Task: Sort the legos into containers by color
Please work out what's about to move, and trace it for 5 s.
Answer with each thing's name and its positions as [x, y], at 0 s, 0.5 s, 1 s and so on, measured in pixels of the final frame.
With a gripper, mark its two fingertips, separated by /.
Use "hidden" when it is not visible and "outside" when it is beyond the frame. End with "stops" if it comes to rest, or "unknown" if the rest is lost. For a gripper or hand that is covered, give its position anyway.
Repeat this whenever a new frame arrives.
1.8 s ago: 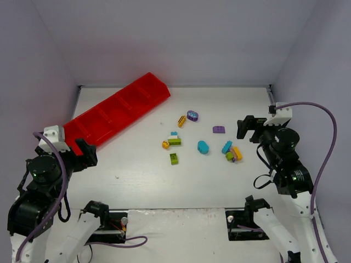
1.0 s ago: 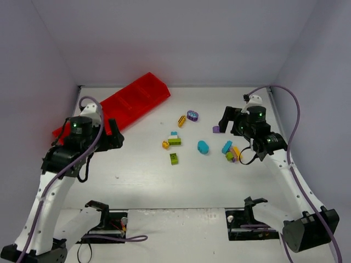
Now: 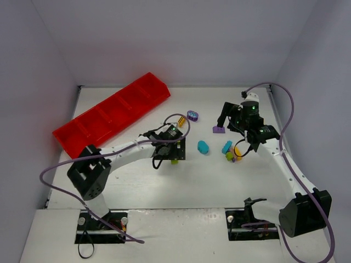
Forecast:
lime green brick: [174, 159] [172, 158] [138, 142] [93, 134] [77, 140] [77, 143] [77, 143] [77, 143] [77, 143] [77, 143] hidden
small yellow brick: hidden hidden [166, 145] [166, 145] [166, 145] [166, 145] [166, 145] [166, 145] [164, 145] [148, 140] [97, 125]
robot's left gripper: [167, 159]/[183, 159] [174, 159]/[179, 159] [150, 139]/[155, 138] [82, 135]/[85, 132] [73, 141]/[81, 136] [81, 134]/[92, 126] [141, 128]/[154, 127] [161, 135]/[173, 139] [162, 143]/[172, 148] [153, 142]/[156, 143] [97, 124]/[101, 123]
robot's right gripper: [218, 120]/[235, 124] [219, 122]/[237, 127] [219, 122]/[236, 126] [215, 121]/[233, 124] [215, 122]/[233, 124] [216, 122]/[233, 124] [216, 122]/[233, 124] [216, 124]/[233, 127] [216, 126]/[233, 129] stops

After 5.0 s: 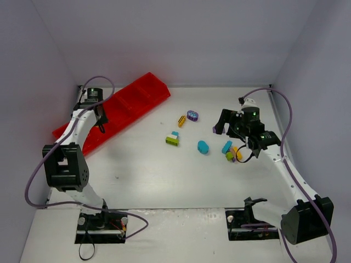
small yellow brick: [97, 124] [99, 127] [101, 130] [102, 133] [103, 133] hidden hidden [103, 133] stops
yellow striped brick: [182, 121] [182, 121] [182, 121] [182, 121] [181, 121] [143, 114] [110, 120] [91, 127] [87, 127] stops
robot's left gripper: [98, 124]/[102, 123] [92, 125]/[103, 122] [144, 105]/[156, 106] [175, 121]/[185, 125] [181, 119]/[183, 120] [154, 114]/[156, 114] [95, 118]/[97, 117] [91, 123]/[101, 118] [158, 120]/[169, 122] [195, 141]/[206, 149] [199, 145]/[208, 152]
robot's right gripper: [215, 127]/[232, 130] [216, 127]/[233, 129] [216, 127]/[233, 129] [216, 127]/[233, 129] [215, 130]/[232, 132] [215, 130]/[232, 132] [214, 130]/[231, 132] [215, 129]/[232, 131] [219, 128]/[236, 131] [233, 133]/[249, 140] [233, 133]/[250, 141]

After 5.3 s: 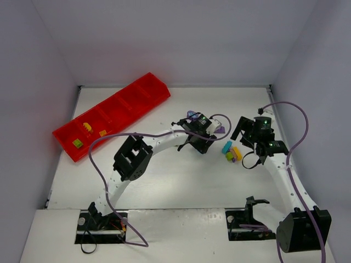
teal oval brick: [203, 147] hidden [122, 109] [117, 117] hidden [121, 118] [121, 118] [121, 118] hidden [121, 118] [121, 118]
robot's left gripper: [199, 145]/[205, 151] [155, 101]/[165, 104] [115, 110]/[124, 110] [112, 109]/[125, 108] [149, 96]/[165, 96] [183, 113]/[196, 118] [186, 113]/[199, 117] [190, 115]/[197, 118] [168, 106]/[177, 108] [129, 94]/[138, 94] [129, 97]/[141, 97]
robot's right gripper: [233, 134]/[250, 141] [231, 133]/[247, 140] [228, 133]/[245, 139] [228, 133]/[245, 139] [228, 133]/[244, 139] [227, 133]/[243, 139] [227, 133]/[243, 138] [226, 133]/[243, 139] stops

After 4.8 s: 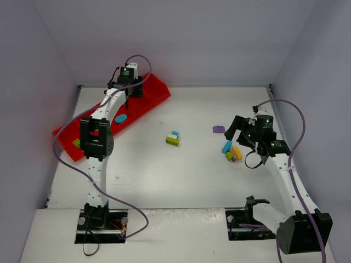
flat purple brick: [219, 129] [219, 129] [219, 129] [219, 129] [219, 129] [219, 129] [219, 129] [219, 129] [219, 129] [210, 128] [194, 121]
robot's left gripper: [131, 94]/[140, 94] [128, 96]/[143, 97] [152, 96]/[165, 100] [202, 121]/[210, 129] [195, 122]/[204, 128] [160, 113]/[173, 115] [154, 127]/[167, 130] [153, 130]/[166, 132] [153, 129]/[166, 132] [157, 130]/[169, 132] [168, 122]/[180, 122]
robot's right gripper: [225, 134]/[241, 139] [225, 136]/[241, 141] [227, 137]/[239, 141] [227, 139]/[238, 144] [225, 136]/[237, 141] [218, 124]/[228, 130] [218, 123]/[226, 133] [217, 125]/[223, 135] [219, 128]/[221, 132] [208, 124]/[211, 127] [192, 117]/[194, 121]

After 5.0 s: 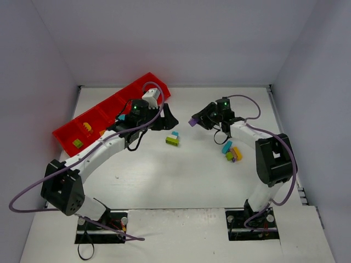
flat purple brick: [194, 121] [189, 113] hidden hidden [174, 111] hidden hidden [140, 104] stops
robot's left gripper: [167, 122]/[179, 123] [176, 119]/[188, 119] [179, 111]/[190, 111] [188, 110]/[189, 111] [180, 114]/[181, 115] [149, 102]/[151, 102] [138, 101]/[142, 100] [130, 96]/[143, 95] [152, 121]/[166, 123] [150, 135]/[164, 138] [148, 137]/[162, 140]
robot's right gripper: [192, 117]/[195, 121] [188, 107]/[189, 110] [186, 105]/[187, 108] [185, 105]/[186, 108] [184, 105]/[189, 115] [205, 106]/[215, 115] [212, 112]/[224, 119] [205, 123]/[218, 128] [206, 130]/[217, 134] [221, 138]/[232, 144] [224, 142]/[230, 145]

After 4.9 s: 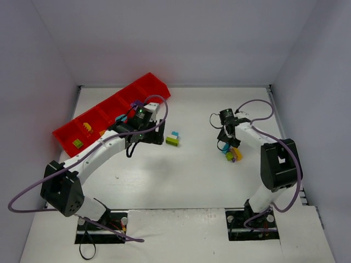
teal rectangular brick: [227, 147] [217, 137] [205, 128] [197, 122] hidden [195, 118] hidden hidden hidden hidden hidden
robot's left gripper: [148, 137]/[162, 140] [148, 139]/[162, 141] [163, 128]/[176, 128] [184, 126]/[197, 127] [186, 123]/[199, 124] [193, 122]/[197, 122] [175, 133]/[179, 134] [121, 113]/[125, 112] [114, 116]/[123, 114] [118, 114]/[132, 111] [118, 132]/[131, 129]
robot's right gripper: [224, 142]/[231, 145] [219, 141]/[222, 143] [201, 119]/[203, 121] [194, 117]/[196, 119] [192, 116]/[194, 118] [192, 116]/[193, 117] [190, 116]/[199, 123] [199, 116]/[209, 122] [198, 121]/[209, 126] [188, 127]/[202, 131] [161, 136]/[179, 138]

